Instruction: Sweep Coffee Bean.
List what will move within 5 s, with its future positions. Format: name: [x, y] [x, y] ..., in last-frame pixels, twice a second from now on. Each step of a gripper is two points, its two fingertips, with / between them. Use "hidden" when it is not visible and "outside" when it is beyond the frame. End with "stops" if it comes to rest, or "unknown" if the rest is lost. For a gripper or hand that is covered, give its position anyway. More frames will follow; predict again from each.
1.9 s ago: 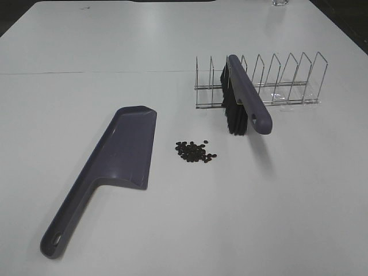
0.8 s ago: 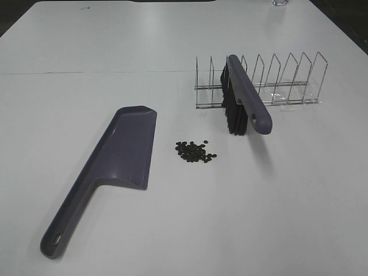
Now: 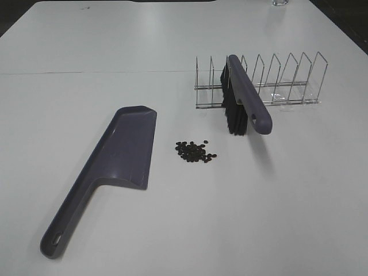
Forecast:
left gripper: outside outside outside outside outside outside outside outside [48, 189]/[95, 202] [58, 188]/[98, 197] [63, 192]/[95, 200]

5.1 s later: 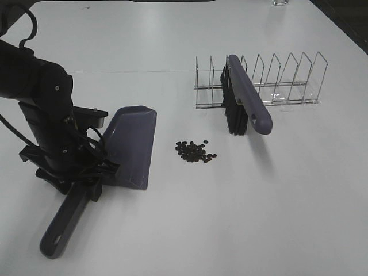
left gripper: [64, 193]/[95, 201] [72, 191]/[91, 197] [69, 193]/[89, 199] [65, 189]/[84, 195] [66, 187]/[85, 194] [67, 186]/[86, 192] stops
right gripper: outside outside outside outside outside outside outside outside [240, 82]/[281, 83] [227, 100]/[266, 99] [231, 102]/[258, 98]

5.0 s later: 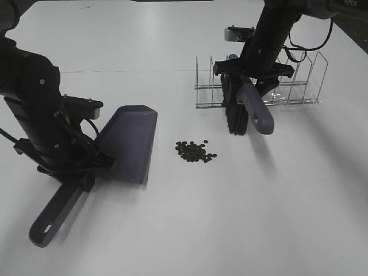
purple dustpan: [106, 163] [106, 163] [102, 162] [106, 171] [108, 174] stops
purple brush with black bristles: [245, 97] [249, 97] [271, 85] [313, 100] [308, 128] [245, 155] [185, 164] [154, 147] [151, 133] [166, 116] [184, 96]
pile of dark coffee beans: [194, 152] [194, 152] [194, 152] [194, 152] [194, 152] [194, 152] hidden [136, 150] [124, 148] stops
left gripper: [68, 185]/[87, 191] [68, 185]/[87, 191] [66, 186]/[86, 191] [67, 195]/[87, 200] [68, 198]/[88, 205] [70, 198]/[89, 205] stops
right gripper: [231, 102]/[258, 98] [236, 103]/[255, 100] [253, 90]/[275, 87] [298, 111]/[321, 107] [290, 140]/[311, 135] [229, 162]/[250, 158] [167, 169]/[190, 168] [142, 151]/[163, 153] [139, 138]/[160, 139] [153, 119]/[175, 118] [169, 100]/[191, 97]

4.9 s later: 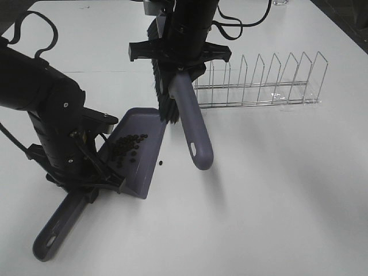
purple brush with black bristles: [178, 92] [213, 123] [182, 153] [144, 142] [145, 108] [158, 79] [224, 80] [314, 146] [344, 149] [330, 135] [322, 125]
pile of dark coffee beans: [125, 147] [125, 147] [125, 147] [117, 149] [118, 148] [119, 147] [119, 147] [119, 147] [118, 147] stops
right gripper: [163, 95]/[186, 93] [199, 127]/[220, 122] [163, 158]/[186, 155] [126, 144]/[150, 146] [128, 111]/[151, 111] [140, 82]/[164, 81] [200, 84]/[226, 80] [296, 154]/[319, 150] [329, 159]/[351, 155] [312, 144]/[333, 140] [304, 133]/[324, 129]

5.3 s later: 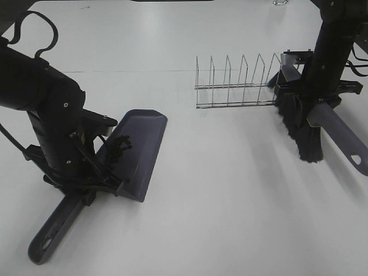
purple dustpan: [108, 175] [108, 175] [107, 176] [107, 177] [110, 173] [116, 163] [121, 155] [127, 147] stops
purple brush with black bristles: [318, 120] [305, 99] [301, 97] [298, 99] stops
pile of dark coffee beans: [116, 150] [115, 151] [115, 151] [114, 152] [116, 149] [120, 143] [123, 137] [127, 132] stops
left gripper: [68, 198]/[88, 205] [68, 199]/[88, 206] [68, 200]/[87, 207] [67, 201]/[86, 208] [71, 197]/[90, 204] [78, 189]/[100, 194] [80, 178]/[109, 185] [81, 168]/[118, 176] outside outside outside
right gripper: [300, 126]/[319, 123] [290, 107]/[309, 105] [282, 102]/[304, 101] [276, 96]/[302, 97] [275, 77]/[304, 78] [282, 53]/[313, 58] [298, 54]/[332, 61] [313, 55]/[351, 64] outside outside outside

